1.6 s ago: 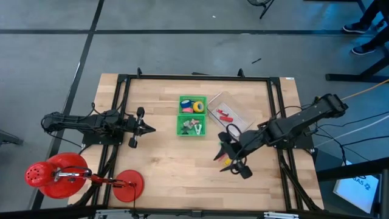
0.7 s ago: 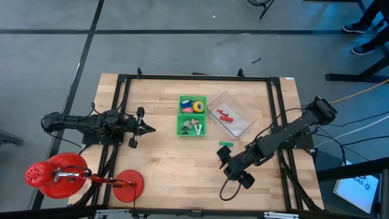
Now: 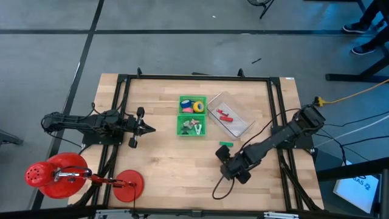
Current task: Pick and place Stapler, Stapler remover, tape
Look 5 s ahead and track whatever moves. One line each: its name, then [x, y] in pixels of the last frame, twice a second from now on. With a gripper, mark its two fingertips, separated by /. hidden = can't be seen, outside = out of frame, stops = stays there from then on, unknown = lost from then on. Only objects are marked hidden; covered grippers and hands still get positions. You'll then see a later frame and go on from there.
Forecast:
robot's right gripper: [229, 171]/[222, 162] [232, 167]/[225, 158] [228, 165]/[227, 163] [232, 173]/[230, 171] [224, 154]/[224, 151] [223, 119]/[223, 117] [225, 105]/[226, 103] [224, 110]/[225, 108] [221, 112]/[224, 107] [219, 109]/[223, 103] [215, 115]/[217, 110]

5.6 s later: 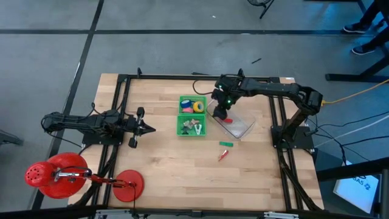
robot's right gripper: [213, 117]/[215, 112] [206, 110]/[207, 103] [202, 131]/[198, 122] [214, 156]/[207, 148] [226, 159]/[219, 153] [229, 163]/[222, 157] [226, 160]/[219, 154] [225, 156]/[221, 153] [224, 154]/[223, 153] [219, 153]/[218, 152] [218, 135]/[217, 134]

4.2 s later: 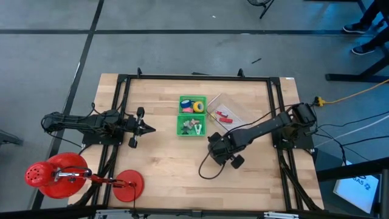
robot's right gripper: [222, 155]/[221, 154] [217, 149]/[216, 147] [219, 126]/[219, 124] [222, 108]/[222, 106] [221, 100]/[222, 99] [220, 106]/[220, 105] [222, 109]/[223, 107] [216, 107]/[217, 104] [215, 106]/[217, 97] [218, 119]/[218, 107] [220, 137]/[221, 126]

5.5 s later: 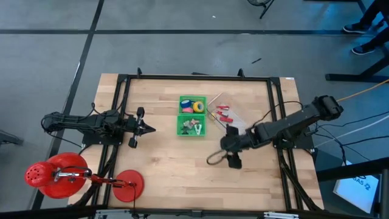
small yellow stapler: [213, 116] [213, 116] [215, 110] [216, 102] [217, 103] [217, 104] [218, 104] hidden hidden [218, 104] [218, 104]
slim red and silver stapler: [222, 108] [222, 108] [221, 104] [221, 96] [219, 95] [217, 94] [216, 94] [216, 94] hidden [216, 94] [216, 94]
green stapler: hidden [226, 144] [226, 144] [226, 144] [225, 147] [225, 149] [216, 153] [206, 139] [203, 115] [210, 95] [217, 86]
clear plastic box: [230, 116] [230, 116] [228, 107] [225, 99] stops
wide red stapler: [226, 119] [226, 119] [225, 115] [226, 110] [226, 110] [226, 111] [226, 111] hidden hidden [226, 111] [226, 111]
small red staple remover: [222, 114] [222, 114] [220, 108] [220, 101] [220, 100] [220, 99] [219, 99] [219, 99] hidden [219, 99] [219, 99]
robot's right gripper: [222, 156]/[221, 145] [231, 158]/[231, 148] [230, 147]/[230, 138] [230, 149]/[230, 141] [230, 149]/[230, 142] [229, 149]/[229, 146] [224, 154]/[223, 152] [207, 147]/[206, 144] [204, 118]/[203, 116] [213, 96]/[213, 94] [222, 86]/[222, 84]

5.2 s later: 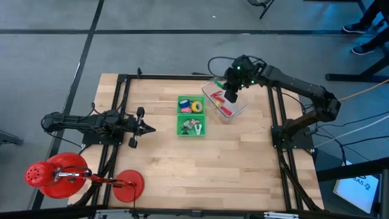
green stapler: [219, 85] [222, 94] [223, 101] [222, 105] hidden [222, 105] stops
robot's right gripper: [223, 87]/[223, 85] [224, 97]/[225, 95] [221, 95]/[224, 90] [210, 91]/[213, 85] [204, 133]/[203, 125] [212, 167]/[210, 157] [224, 167]/[220, 158] [248, 156]/[242, 147] [258, 150]/[251, 142] [254, 153]/[249, 145] [255, 155]/[249, 147]

